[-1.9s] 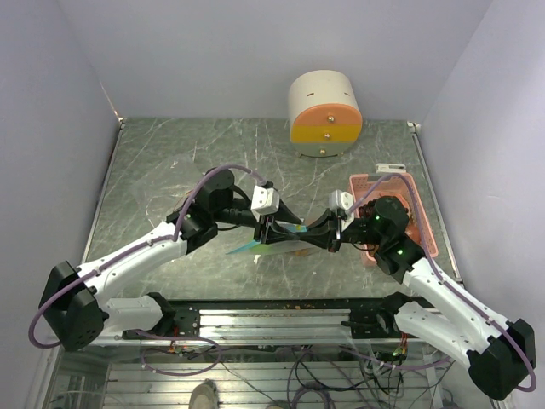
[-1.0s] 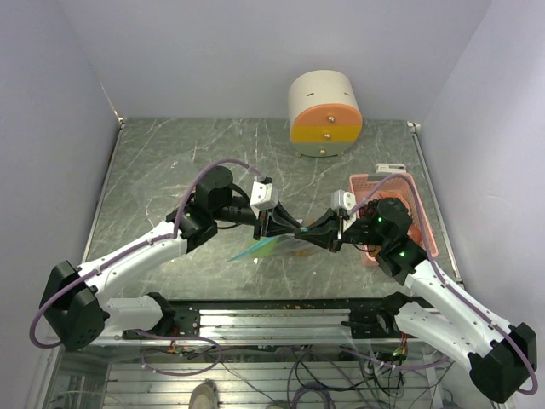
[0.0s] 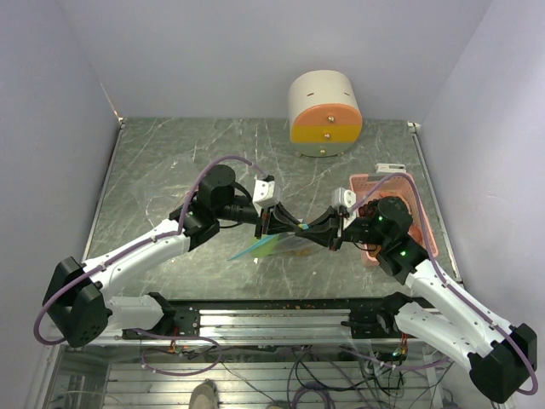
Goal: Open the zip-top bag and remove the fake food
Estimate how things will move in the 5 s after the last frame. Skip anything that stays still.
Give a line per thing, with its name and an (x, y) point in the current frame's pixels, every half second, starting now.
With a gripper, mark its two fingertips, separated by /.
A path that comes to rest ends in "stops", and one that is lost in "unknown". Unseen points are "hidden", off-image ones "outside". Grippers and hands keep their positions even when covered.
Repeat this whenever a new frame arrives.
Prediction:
bunch of small brown fake fruit: (299, 246) (299, 246) (298, 243) (298, 240) (297, 239) stops
robot's left gripper: (301, 231)/(301, 231) (301, 224)/(301, 224) (298, 216)/(298, 216) (295, 206)/(295, 206) (293, 202)/(293, 202) (293, 201)/(293, 201) (289, 204)/(289, 204) (282, 215)/(282, 215) (282, 216)/(282, 216) (282, 210)/(282, 210) (280, 206)/(280, 206)
robot's right gripper: (295, 233)/(295, 231) (300, 234)/(304, 217) (302, 200)/(313, 193) (309, 190)/(316, 188) (294, 192)/(300, 190) (292, 190)/(293, 190) (291, 190)/(292, 190) (301, 181)/(302, 181) (275, 192)/(287, 186) (276, 194)/(284, 192) (279, 193)/(280, 193)

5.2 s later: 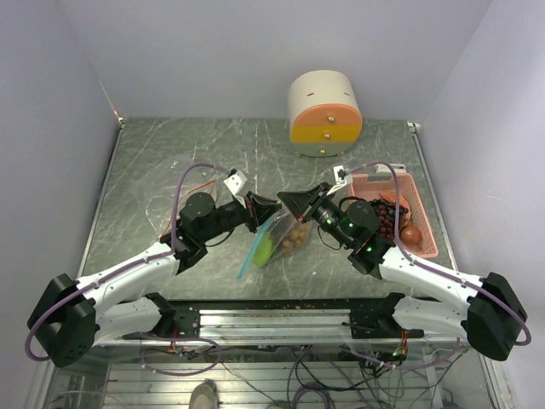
clear zip-top bag with blue zipper: (278, 237) (279, 236) (278, 239) (275, 245) (274, 244) (277, 228) (286, 216) (291, 202) (273, 196) (255, 193) (256, 193)
green fake starfruit: (262, 250) (264, 250) (265, 257) (263, 257) (262, 255) (262, 243) (271, 231) (276, 218) (261, 214) (246, 211) (247, 213)
bunch of small brown fake fruit: (295, 236) (294, 235) (291, 236) (290, 240) (291, 240) (290, 238) (296, 227) (300, 214) hidden hidden hidden
robot's left gripper: (280, 205)/(280, 205) (276, 207)/(276, 207) (262, 224)/(262, 224) (266, 223)/(266, 223) (267, 221)/(267, 221) (265, 218)/(265, 218) (255, 232)/(255, 232) (256, 232)/(256, 232) (251, 215)/(251, 215) (252, 225)/(252, 225) (259, 231)/(259, 231)
robot's right gripper: (280, 192)/(281, 192) (296, 180)/(296, 180) (314, 159)/(320, 160) (261, 202)/(278, 193) (267, 199)/(268, 199) (284, 178)/(285, 178) (306, 159)/(307, 159) (290, 152)/(291, 152) (246, 152)/(247, 152) (277, 163)/(299, 159) (264, 208)/(283, 204)

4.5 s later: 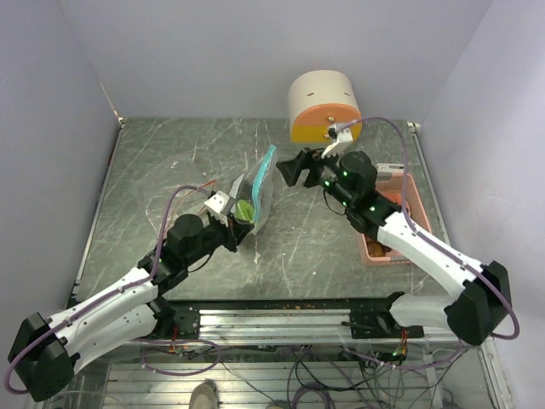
clear zip-top bag with blue zipper: (255, 193) (256, 193) (257, 194) (260, 195) (261, 197) (274, 208) (287, 220) stops
green fake starfruit: (245, 211) (247, 213) (248, 215) (247, 216) (251, 216) (273, 226) (295, 236) stops
robot's left gripper: (252, 225)/(252, 225) (259, 231)/(259, 231) (258, 231)/(258, 231) (257, 232)/(257, 232) (256, 231)/(260, 235) (254, 214)/(262, 220) (259, 212)/(266, 217) (266, 215)/(273, 219) (270, 220)/(277, 225) stops
robot's right gripper: (277, 164)/(299, 160) (264, 208)/(282, 204) (269, 200)/(286, 196) (272, 203)/(282, 201) (273, 197)/(274, 197) (280, 205)/(286, 204) (295, 208)/(305, 208) (322, 222)/(337, 228) (314, 224)/(327, 228) (310, 226)/(323, 230) (312, 223)/(313, 224)

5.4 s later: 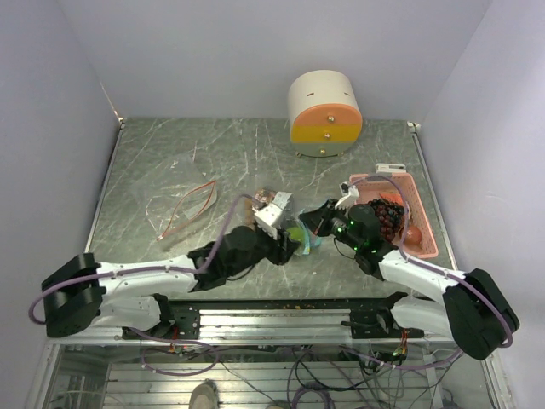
robot's left gripper: (289, 234)/(300, 242) (298, 239)/(313, 246) (278, 229)/(302, 238) (286, 222)/(303, 230) (303, 227)/(303, 227) (283, 208)/(283, 208) (285, 211)/(285, 211) (307, 220)/(323, 229) (307, 219)/(324, 231) (297, 217)/(304, 222) (300, 218)/(300, 218)
robot's right gripper: (300, 215)/(300, 215) (294, 214)/(295, 214) (292, 215)/(293, 215) (294, 212)/(295, 212) (298, 207)/(298, 207) (293, 216)/(294, 216) (300, 216)/(319, 217) (326, 209)/(345, 215) (338, 212)/(356, 219) (340, 218)/(357, 224) (329, 223)/(336, 226)

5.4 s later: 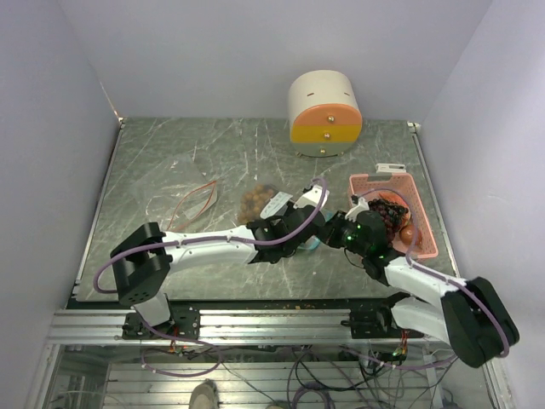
clear zip-top bag with blue zipper: (278, 215) (275, 217) (269, 221) (266, 223) (265, 224) (262, 224) stops
green fake starfruit: hidden hidden (284, 247) (284, 248) (283, 249) hidden hidden (301, 222) (321, 220) (335, 216) (333, 213)
bunch of small brown fake fruit: (255, 207) (254, 208) (247, 210) (244, 210) (244, 210) (240, 212) (235, 212) stops
robot's left gripper: (300, 218)/(300, 218) (295, 225)/(295, 225) (287, 225)/(287, 225) (282, 224)/(282, 224) (282, 226)/(282, 226) (281, 229)/(281, 229) (278, 230)/(278, 230) (272, 225)/(272, 225) stops
robot's right gripper: (311, 229)/(313, 230) (282, 239)/(296, 236) (280, 239)/(283, 237) (287, 238)/(287, 238) (278, 248)/(291, 253) (268, 237)/(278, 244) (272, 235)/(276, 237) (293, 224)/(298, 226) (352, 198)/(353, 198) (353, 187)/(362, 192) (330, 205)/(349, 210)

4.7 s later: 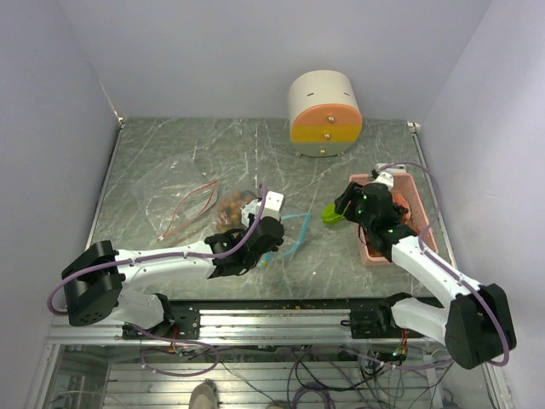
green fake starfruit: (335, 214) (333, 213) (328, 217) (323, 224) (322, 230) (324, 231) (325, 230) (332, 204) (351, 184) (369, 183) (365, 191)
robot's left gripper: (273, 227)/(273, 227) (273, 228)/(273, 228) (272, 228)/(272, 228) (268, 228)/(268, 228) (265, 227)/(265, 227) (264, 228)/(264, 228) stops
robot's right gripper: (337, 200)/(353, 206) (324, 203)/(346, 209) (310, 203)/(336, 207) (305, 211)/(329, 212) (309, 210)/(335, 209) (306, 225)/(329, 219) (307, 229)/(322, 225) (312, 217)/(325, 215) (354, 173)/(368, 176) (364, 175)/(387, 185) (337, 184)/(358, 189)

